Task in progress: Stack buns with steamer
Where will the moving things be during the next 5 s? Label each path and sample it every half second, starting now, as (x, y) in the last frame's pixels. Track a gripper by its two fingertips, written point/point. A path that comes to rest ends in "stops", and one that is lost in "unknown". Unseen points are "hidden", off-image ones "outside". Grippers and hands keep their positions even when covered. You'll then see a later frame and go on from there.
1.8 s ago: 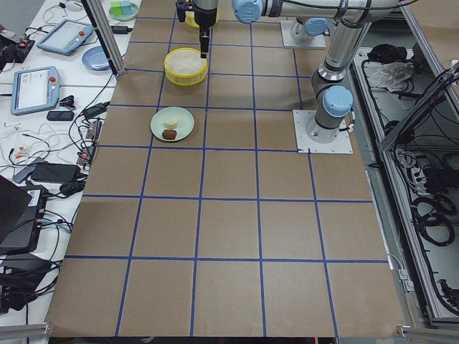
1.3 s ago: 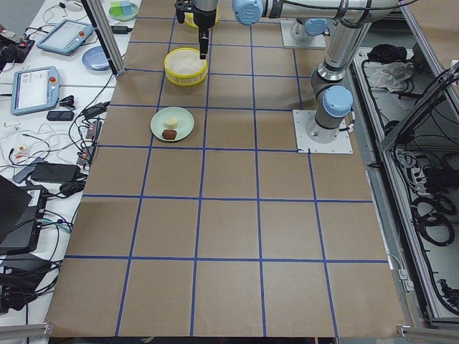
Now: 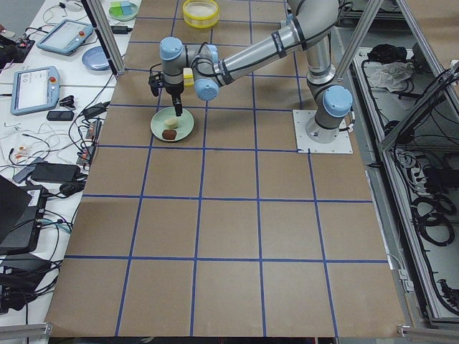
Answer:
white bun: (171, 123) (171, 123) (171, 123) (167, 106) (164, 86) (174, 65) (179, 68) (180, 69) (180, 70) hidden hidden
yellow steamer tray: (201, 13) (201, 13) (201, 13) (201, 13) (202, 12) (198, 7) (194, 9) (193, 10) (191, 17) (188, 30) (186, 39)
robot's left gripper: (179, 117)/(175, 102) (180, 128)/(173, 113) (175, 129)/(169, 116) (168, 122)/(167, 120) (164, 86)/(163, 84) (173, 66)/(172, 65) (180, 69)/(176, 60) (183, 66)/(175, 51) (179, 71)/(173, 55) (169, 96)/(167, 82) (166, 119)/(166, 105)
robot's right gripper: outside (202, 2)/outside (202, 3)/outside (203, 4)/(203, 2) (202, 2)/(202, 2) outside outside outside outside (196, 16)/(196, 15) (193, 35)/(194, 35)

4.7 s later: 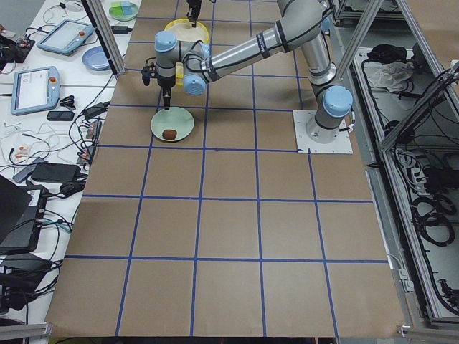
brown bun: (169, 134) (169, 134) (169, 134) (169, 133) (169, 122) (169, 95) (169, 67) (177, 56) (181, 52) stops
yellow steamer tray: (186, 36) (186, 42) (185, 49) (185, 54) stops
robot's left gripper: (167, 109)/(167, 95) (163, 127)/(165, 114) (163, 137)/(167, 125) (168, 140)/(170, 131) (164, 133)/(165, 130) (160, 106)/(160, 104) (166, 71)/(166, 69) (179, 54)/(178, 52) (185, 58)/(180, 45) (184, 59)/(181, 43) (178, 68)/(178, 53)
robot's right gripper: (195, 27)/(195, 26) (194, 39)/(194, 38) (194, 42)/(195, 41) (195, 44)/(195, 43) (193, 45)/(194, 44) (193, 46)/(194, 45) (189, 45)/(194, 39) (192, 26)/(197, 18) (205, 1)/outside outside outside

